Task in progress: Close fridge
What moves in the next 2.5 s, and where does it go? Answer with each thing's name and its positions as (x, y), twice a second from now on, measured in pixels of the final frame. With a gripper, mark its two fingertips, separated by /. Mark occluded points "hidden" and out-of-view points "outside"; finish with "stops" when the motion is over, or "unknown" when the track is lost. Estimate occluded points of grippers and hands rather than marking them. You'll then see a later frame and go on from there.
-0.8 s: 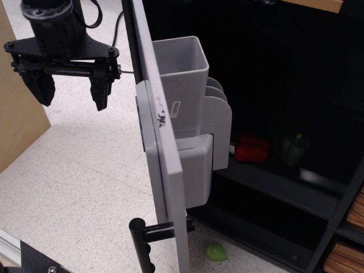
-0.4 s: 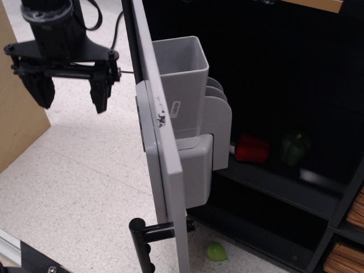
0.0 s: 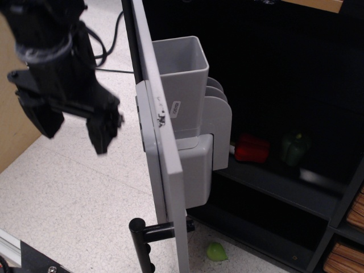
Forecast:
gray toy fridge door: (169, 138) (173, 138) (187, 138) (212, 139) (230, 136) (237, 129)
black robot gripper: (50, 137)/(102, 153) (85, 160)/(133, 186) (123, 172)/(169, 202) (168, 156)/(217, 177) (206, 133)/(256, 148) (228, 117)/(277, 128)

